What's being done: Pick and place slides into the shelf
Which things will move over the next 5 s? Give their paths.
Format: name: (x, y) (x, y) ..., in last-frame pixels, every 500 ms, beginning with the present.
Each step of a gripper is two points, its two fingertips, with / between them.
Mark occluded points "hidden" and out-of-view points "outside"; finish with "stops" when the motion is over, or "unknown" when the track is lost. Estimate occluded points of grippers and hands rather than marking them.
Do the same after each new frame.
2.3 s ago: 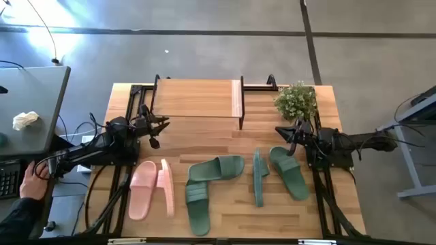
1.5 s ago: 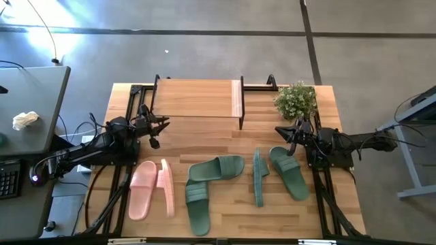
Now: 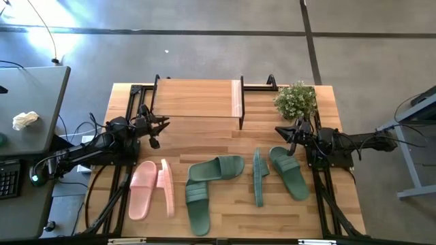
robot's left gripper: (170, 120)/(171, 123) (170, 120)/(170, 122) (156, 114)/(155, 116) (117, 110)/(115, 115) (119, 116)/(117, 121) (155, 146)/(154, 148) (155, 164)/(154, 167) (143, 192)/(142, 196) (141, 193)/(139, 197) (140, 182)/(139, 188) (137, 181)/(137, 190)

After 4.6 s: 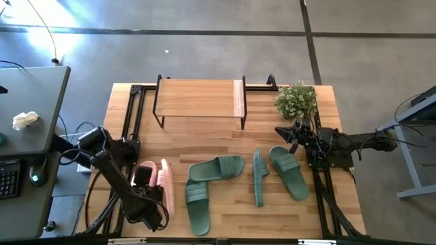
pink slide sandal: (142, 190) (142, 190) (142, 190) (142, 192) (146, 191) (156, 183) (162, 168) (168, 153) (170, 147) (169, 143) (169, 140)
pink slide sandal: (167, 187) (167, 187) (167, 187) (168, 187) (172, 186) (176, 186) stops
robot's left gripper: (141, 181)/(139, 189) (135, 181)/(135, 190) (138, 178)/(138, 183) (135, 181)/(135, 181) (142, 181)/(142, 181) (151, 173)/(151, 173) (164, 152)/(164, 152) (167, 136)/(167, 136) (169, 133)/(169, 133) (165, 130)/(165, 130) (167, 129)/(167, 129)

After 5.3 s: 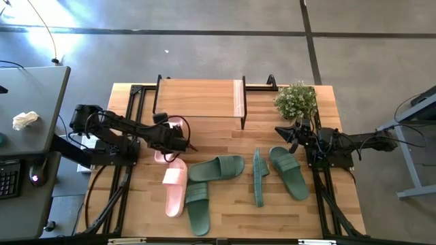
pink slide sandal: (169, 138) (169, 138) (169, 138) (169, 138) (169, 138) (170, 136) (171, 130) (172, 124) (173, 118) (174, 113) (174, 113)
robot's left gripper: (166, 127)/(166, 130) (161, 126)/(161, 132) (159, 162)/(157, 167) (160, 172)/(160, 173) (161, 166)/(161, 166) (164, 161)/(164, 161) (167, 153)/(167, 153) (170, 144)/(170, 144) (170, 136)/(170, 136) (173, 144)/(173, 144) (180, 158)/(180, 159)

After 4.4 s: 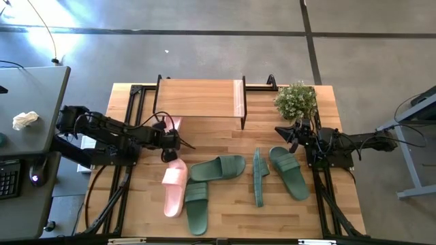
pink slide sandal: (175, 187) (175, 187) (175, 187) (175, 187) (175, 187) (175, 187) (176, 186) (176, 182) (175, 177) (174, 171) (182, 163)
robot's left gripper: (172, 142)/(172, 142) (180, 153)/(180, 153) (175, 176)/(173, 181) (171, 176)/(169, 182) (168, 187)/(167, 193) (168, 180)/(168, 186) (172, 177)/(172, 182) (170, 172)/(170, 172) (176, 171)/(176, 171) (176, 157)/(176, 157) (190, 151)/(190, 151)

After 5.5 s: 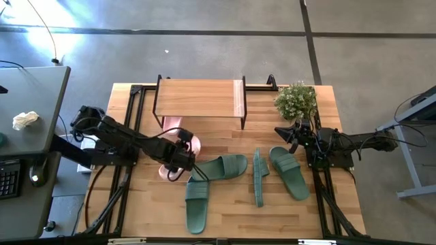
pink slide sandal: (181, 157) (182, 147) (184, 144) (186, 141) (187, 139) stops
robot's left gripper: (187, 146)/(187, 146) (187, 138)/(187, 138) (190, 131)/(190, 131) (192, 131)/(192, 131) (191, 125)/(189, 130) (191, 124)/(188, 130) (190, 127)/(185, 135) (182, 134)/(179, 143) (171, 177)/(171, 177) (175, 173)/(175, 174) (180, 163)/(180, 163)

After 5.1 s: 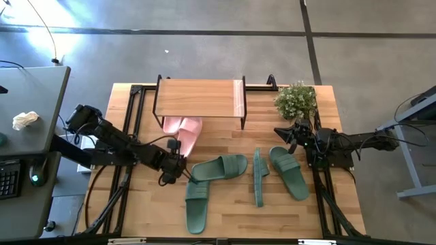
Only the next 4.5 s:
pink slide sandal: (189, 135) (191, 126) (193, 119) (193, 115) stops
robot's left gripper: (181, 161)/(181, 161) (184, 149)/(184, 149) (187, 143)/(187, 143) (186, 138)/(186, 138) (189, 144)/(189, 144) (191, 148)/(191, 152) (197, 157)/(196, 160) (214, 163)/(212, 165) (223, 166)/(221, 167) (227, 166)/(224, 167)

